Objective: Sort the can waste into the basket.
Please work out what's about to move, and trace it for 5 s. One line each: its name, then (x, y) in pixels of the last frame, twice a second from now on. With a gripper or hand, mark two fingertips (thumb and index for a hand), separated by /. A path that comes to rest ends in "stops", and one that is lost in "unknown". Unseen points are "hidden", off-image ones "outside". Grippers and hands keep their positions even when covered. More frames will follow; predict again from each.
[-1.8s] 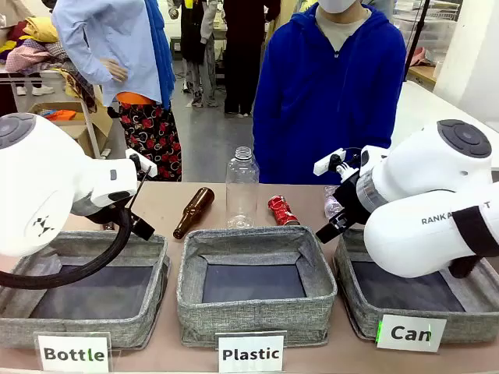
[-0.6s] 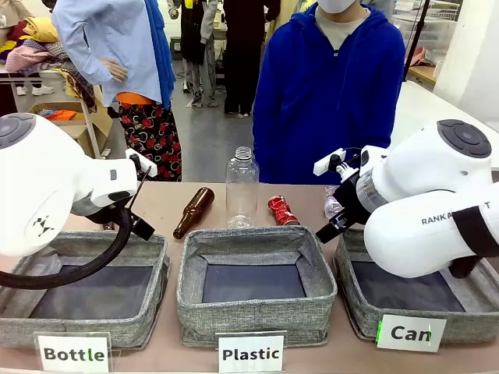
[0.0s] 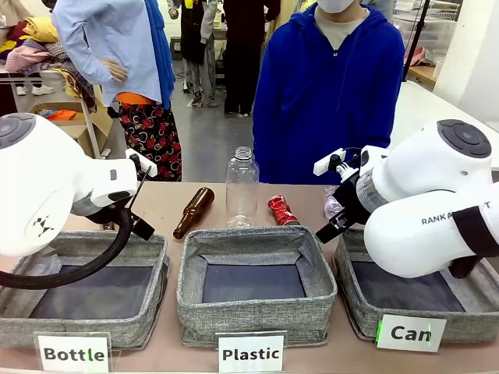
small plastic water bottle with pink label: (334, 207) (334, 207) (334, 207) (334, 207) (334, 207) (334, 207) (334, 207) (332, 205) (322, 194) (302, 237) (281, 272)
hand on the right: outside outside outside outside outside outside outside (315, 189)/(326, 194) (309, 181)/(316, 184) (290, 213)/(293, 223) (284, 209)/(283, 222)
robot's left gripper: (151, 237)/(124, 219) (184, 226)/(155, 211) (174, 191)/(154, 196) (41, 132)/(34, 156) outside outside stops
robot's right gripper: (345, 218)/(319, 237) (339, 207)/(311, 221) (367, 210)/(345, 200) (477, 190)/(472, 156) outside outside outside (468, 163)/(432, 142) (422, 168)/(385, 157) outside outside

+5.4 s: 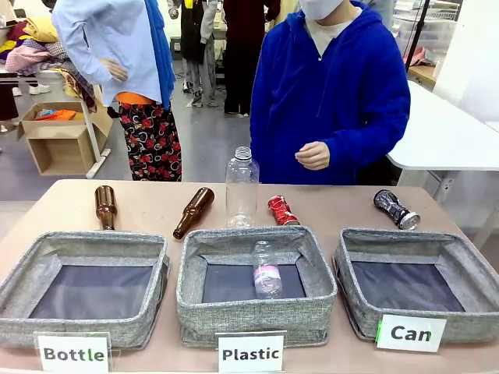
small plastic water bottle with pink label: (266, 274) (249, 277) (244, 277) (244, 277) (244, 277) (244, 277) (244, 277) (239, 278) (228, 280) (216, 283) (216, 283)
large clear plastic bottle: (242, 191) (242, 191) (242, 191) (242, 191) (242, 191) (242, 191) (240, 189) (243, 200) (254, 233) (264, 267) (264, 267)
hand on the left: outside outside outside outside (260, 163)/(250, 168) (261, 170)/(239, 173) (261, 193)/(224, 200) (259, 202)/(229, 211) (263, 211)/(244, 220) (267, 220)/(259, 228) (258, 153)/(250, 159)
robot's right gripper: outside (450, 176)/(410, 162) (362, 189)/(323, 187) (353, 192)/(314, 191) (337, 191)/(300, 193) (320, 193)/(286, 195) (383, 183)/(348, 178) (482, 226)/(449, 205) (497, 250)/(476, 221) (453, 225)/(427, 203) (383, 196)/(352, 188)

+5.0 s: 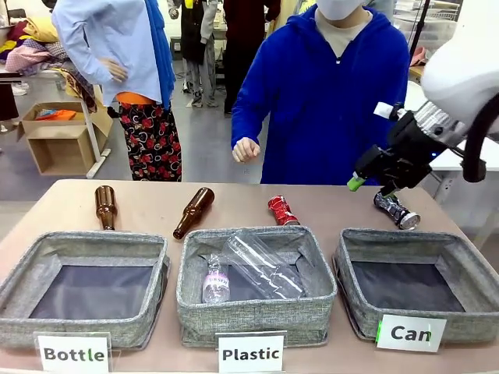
brown glass bottle: (106, 207) (106, 207) (106, 207) (106, 207) (106, 207) (106, 207) (106, 207) (106, 207) (98, 200) (94, 222) (100, 273)
hand on the left: (258, 153)/(250, 159) outside outside outside outside (197, 164)/(196, 168) (163, 175)/(154, 179) (118, 195)/(97, 198) (111, 205)/(85, 207) (104, 220)/(78, 231) (109, 248)/(88, 268)
robot's right gripper: (383, 196)/(352, 188) (382, 192)/(350, 187) (337, 194)/(302, 199) (315, 199)/(283, 207) (307, 201)/(276, 208) (305, 206)/(274, 209) (301, 213)/(270, 214) (301, 220)/(270, 221) (289, 226)/(281, 226) (283, 224)/(282, 224) (289, 223)/(281, 223)

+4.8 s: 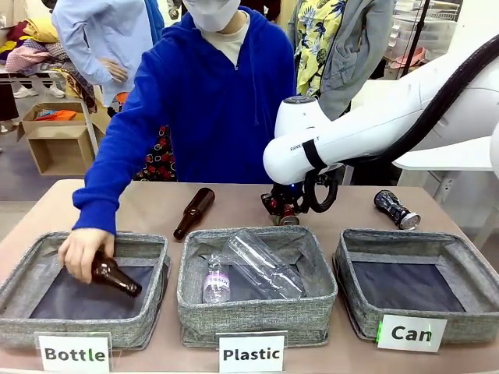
brown glass bottle: (104, 270) (92, 277) (80, 289) (82, 288) (84, 286) stops
brown glass bottle: (195, 211) (195, 211) (195, 211) (195, 211) (195, 211) (195, 211) (195, 211) (195, 211) (195, 211) (176, 225) (151, 242)
crushed red can: (286, 212) (289, 209) (300, 185) (368, 197) (435, 210) (443, 223) (438, 285) (440, 304) (442, 307) stops
hand on the left: (109, 258)/(87, 283) (109, 232)/(88, 245) (172, 153)/(166, 159) outside outside outside outside (225, 161)/(218, 166) (214, 199)/(194, 198) (190, 218)/(166, 220) (163, 229)/(137, 237)
robot's left gripper: outside outside outside (3, 143)/(16, 178) (41, 203)/(34, 224) (38, 196)/(33, 219) (38, 196)/(33, 219) (38, 196)/(33, 219) (38, 196)/(33, 219) (38, 196)/(33, 219) (34, 193)/(30, 217)
robot's right gripper: (287, 223)/(279, 224) (293, 221)/(285, 221) (301, 198)/(293, 199) (345, 185)/(338, 187) (429, 222)/(431, 227) (442, 239)/(448, 246) (434, 231)/(445, 246) (431, 222)/(446, 245) (428, 217)/(432, 210) (435, 186)/(448, 147) (431, 193)/(440, 159)

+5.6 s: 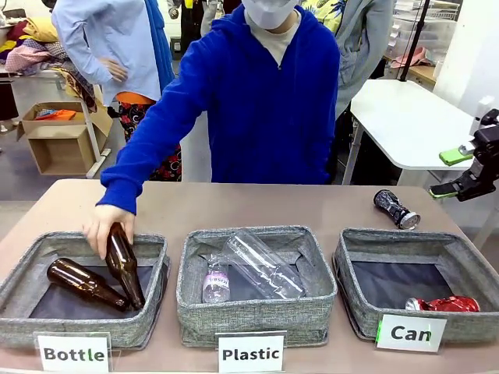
brown glass bottle: (87, 284) (83, 285) (78, 288) (73, 292) stops
brown glass bottle: (122, 263) (118, 272) (113, 280) (107, 283) stops
crushed black can: (396, 210) (396, 210) (396, 210) (396, 210) (396, 210) (396, 210) (396, 210) (396, 210) (395, 210) (394, 210) (396, 189)
hand on the left: (130, 243)/(103, 258) (146, 201)/(130, 209) (155, 175)/(146, 179) outside outside outside outside outside outside outside outside
robot's left gripper: outside outside outside (36, 190)/(40, 212) (54, 203)/(54, 224) stops
robot's right gripper: (433, 193)/(443, 159) (433, 193)/(443, 159) (433, 199)/(437, 168) (428, 183)/(404, 178) (432, 174)/(402, 177) (429, 181)/(398, 182) (418, 188)/(389, 188) (415, 210)/(386, 210) (397, 220)/(388, 220) (392, 218)/(392, 218) (392, 212)/(389, 212)

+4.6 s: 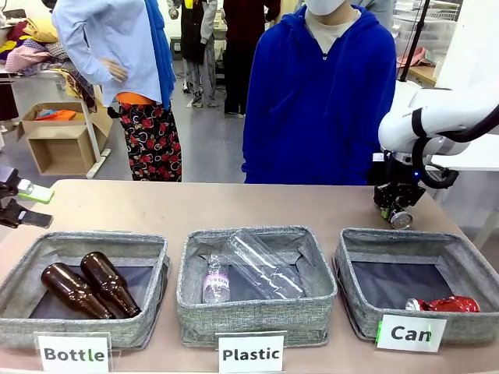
crushed black can: (394, 210) (397, 184) (408, 175) (427, 189) (445, 207) (438, 224) (420, 280) (410, 269) stops
robot's right gripper: (394, 218)/(389, 218) (391, 207)/(390, 207) (396, 182)/(396, 182) (437, 226)/(437, 226) (450, 234)/(451, 234) (442, 230)/(456, 237) (435, 223)/(466, 237) (430, 224)/(462, 237) (398, 191)/(415, 177) (392, 132)/(413, 93) (391, 128)/(412, 87)

